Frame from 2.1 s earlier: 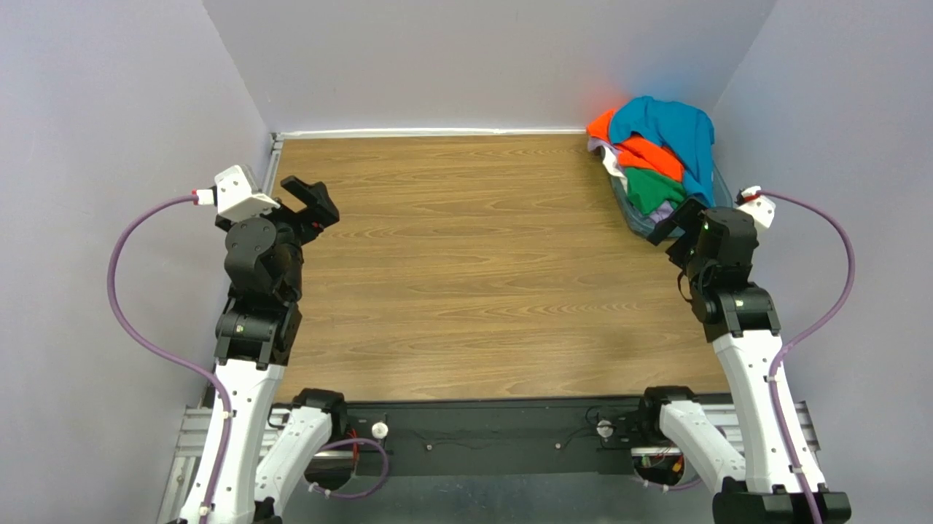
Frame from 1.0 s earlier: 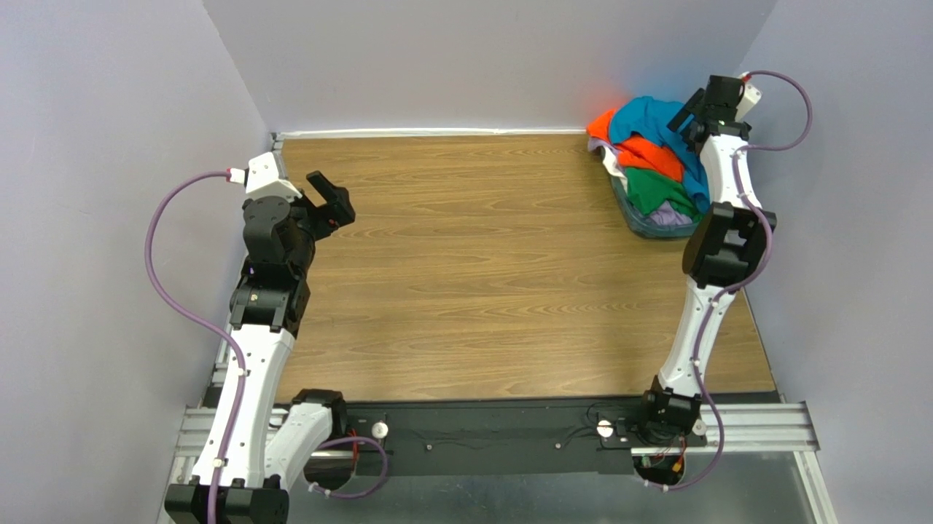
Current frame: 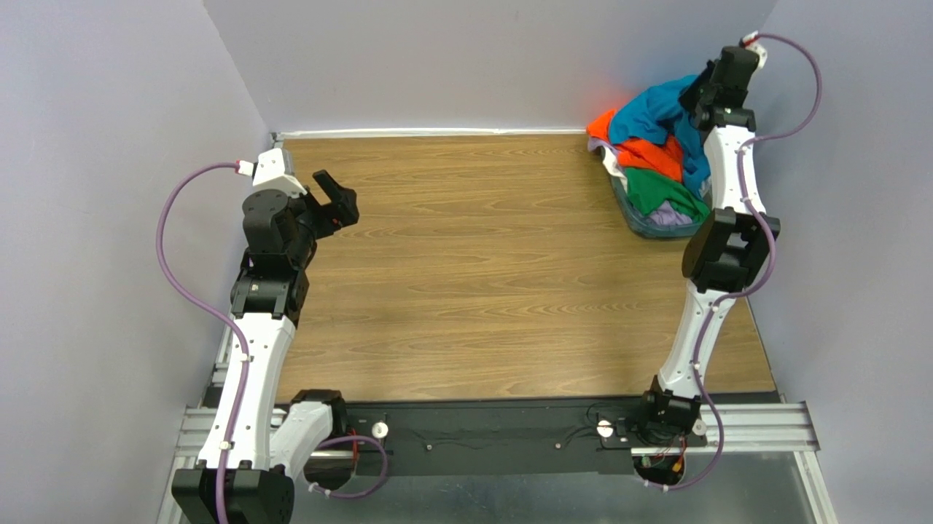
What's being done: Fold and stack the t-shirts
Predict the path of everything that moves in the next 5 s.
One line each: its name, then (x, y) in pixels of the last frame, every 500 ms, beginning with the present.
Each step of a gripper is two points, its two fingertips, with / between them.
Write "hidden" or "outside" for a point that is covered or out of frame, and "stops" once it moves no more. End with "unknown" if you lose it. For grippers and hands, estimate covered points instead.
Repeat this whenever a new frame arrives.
teal blue t-shirt: (672, 128) (637, 84) (565, 131) (522, 216) (504, 247) (499, 243) (499, 243) (499, 243) (497, 242) (493, 240) (480, 242)
left gripper: (318, 173)/(354, 192) (315, 175)/(353, 191) (306, 186)/(348, 197) (305, 200)/(350, 212) (320, 206)/(363, 225) (364, 212)/(404, 242) (425, 229)/(448, 259) (436, 251)/(447, 266) (431, 258)/(438, 266) (421, 246)/(426, 252) (392, 202)/(395, 209)
right gripper: (681, 99)/(685, 105) (666, 39)/(669, 47) (596, 59)/(600, 67) (530, 124)/(534, 131) (491, 168)/(497, 175) (507, 200)/(534, 203) (548, 264)/(580, 279) (555, 308)/(586, 320) (553, 324)/(571, 331) (551, 314)/(556, 319) (561, 251)/(566, 258)

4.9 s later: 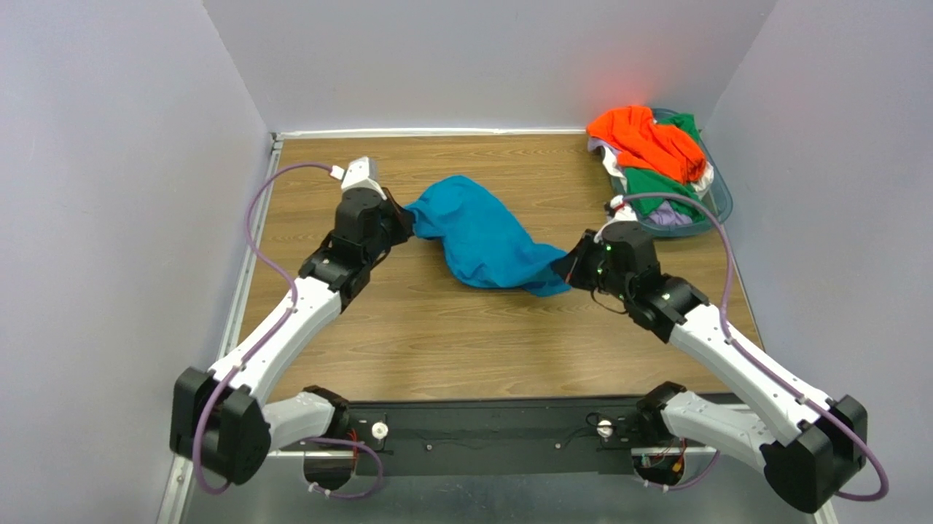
teal blue t-shirt: (485, 240) (466, 249) (426, 241) (438, 203) (449, 156) (461, 180) (445, 227) (445, 227) (445, 227) (443, 233) (451, 263)
left gripper: (410, 214)/(413, 221) (343, 169)/(347, 175) (291, 120)/(297, 124) (303, 52)/(310, 56) (332, 57)/(338, 63) (341, 217)/(347, 224) (322, 231)/(367, 250) (345, 207)/(383, 233) (372, 199)/(399, 233) (372, 228)/(404, 260) (391, 265)/(426, 301)
right gripper: (554, 265)/(558, 272) (582, 211)/(586, 218) (594, 173)/(598, 181) (583, 123)/(588, 130) (574, 116)/(579, 123) (570, 217)/(576, 223) (564, 279)/(596, 284) (529, 297)/(564, 298) (512, 303)/(541, 303) (513, 301)/(541, 303) (542, 309)/(569, 312)

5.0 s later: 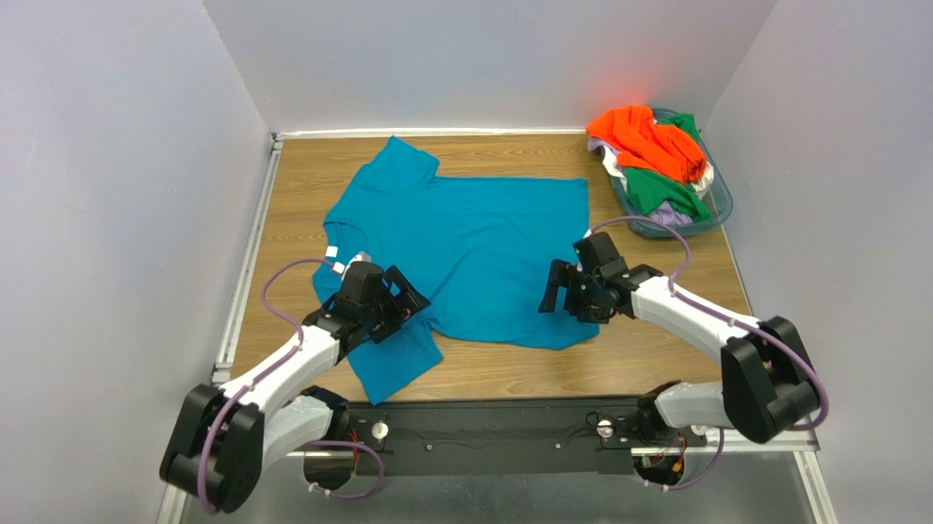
left gripper: (392, 268)/(427, 304) (375, 237)/(415, 265) (382, 218)/(417, 248) (366, 223)/(401, 247) (362, 223)/(397, 249) (367, 226)/(401, 256) (375, 229)/(406, 264) (379, 230)/(410, 267) (383, 230)/(412, 268) (383, 207)/(410, 244) (383, 189)/(407, 225)
right gripper: (544, 310)/(571, 313) (560, 314)/(588, 322) (575, 331)/(585, 336) (571, 319)/(577, 323) (533, 287)/(546, 291) (534, 291)/(557, 295) (550, 302)/(556, 305) (575, 335)/(581, 338) (579, 347)/(597, 355) (558, 281)/(581, 289) (543, 248)/(565, 252)

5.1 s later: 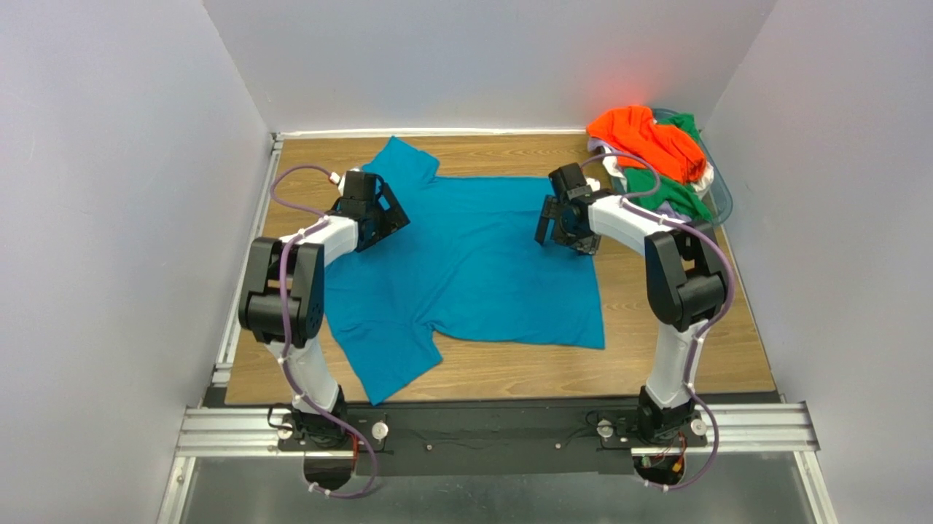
teal blue t-shirt: (453, 265) (455, 252) (454, 242) stops
left gripper: (383, 185)/(407, 221) (391, 167)/(413, 204) (391, 163)/(412, 200) (385, 197)/(410, 237) (399, 268)/(429, 310) (408, 298)/(436, 335) (410, 314)/(428, 336) (403, 328)/(410, 337) (398, 333)/(402, 339) stops
right gripper: (539, 242)/(561, 245) (542, 221)/(563, 224) (545, 218)/(566, 220) (558, 238)/(580, 242) (571, 262)/(596, 267) (568, 274)/(595, 279) (567, 278)/(595, 283) (570, 283)/(596, 289) (577, 297)/(602, 304) (587, 306)/(603, 311) (594, 306)/(602, 311)

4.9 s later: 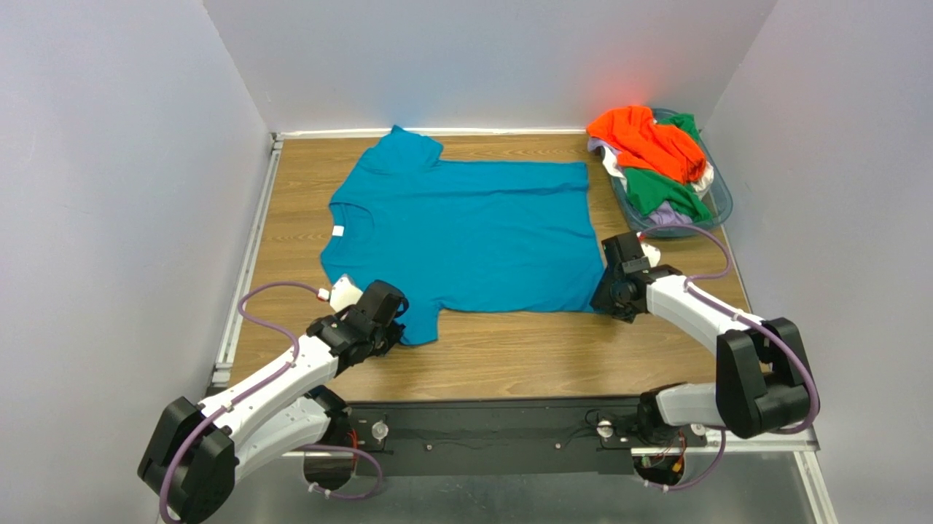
teal blue t-shirt: (453, 239) (453, 239) (459, 245) (461, 240) (464, 230) (465, 222) (465, 217) stops
left gripper: (398, 333)/(402, 339) (398, 330)/(402, 336) (399, 336)/(404, 342) (404, 308)/(407, 313) (406, 268)/(409, 274) (411, 241)/(414, 247) (414, 225)/(417, 231) (415, 210)/(418, 216) (413, 199)/(419, 211) (409, 198)/(423, 226) (414, 179)/(431, 216)
right gripper: (593, 306)/(602, 311) (598, 307)/(602, 311) (604, 317)/(608, 322) (601, 300)/(605, 304) (596, 275)/(600, 279) (593, 254)/(597, 259) (591, 240)/(596, 245) (592, 229)/(596, 233) (580, 225)/(590, 229) (547, 236)/(570, 239) (522, 239)/(547, 242)

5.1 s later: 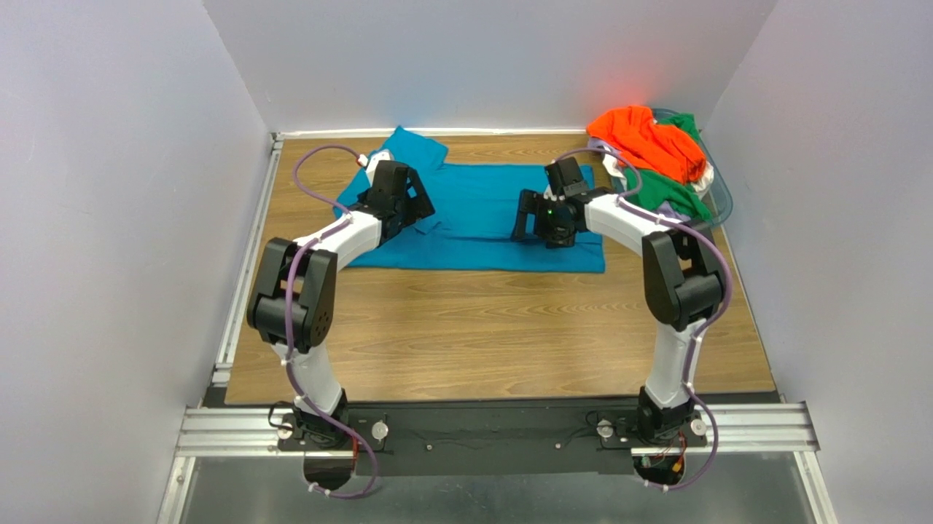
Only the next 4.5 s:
left gripper: (415, 175)/(433, 213) (417, 159)/(434, 198) (411, 166)/(431, 205) (411, 185)/(426, 211) (416, 196)/(423, 207) (423, 185)/(426, 191) (423, 151)/(430, 179) (408, 157)/(423, 199) (399, 182)/(417, 224) (395, 202)/(414, 243)
right gripper: (518, 239)/(542, 242) (510, 207)/(535, 211) (537, 238)/(562, 243) (557, 256)/(582, 261) (567, 262)/(592, 267) (570, 264)/(594, 269) (571, 266)/(595, 269) (554, 253)/(576, 255) (541, 246)/(562, 248) (548, 263)/(570, 265)

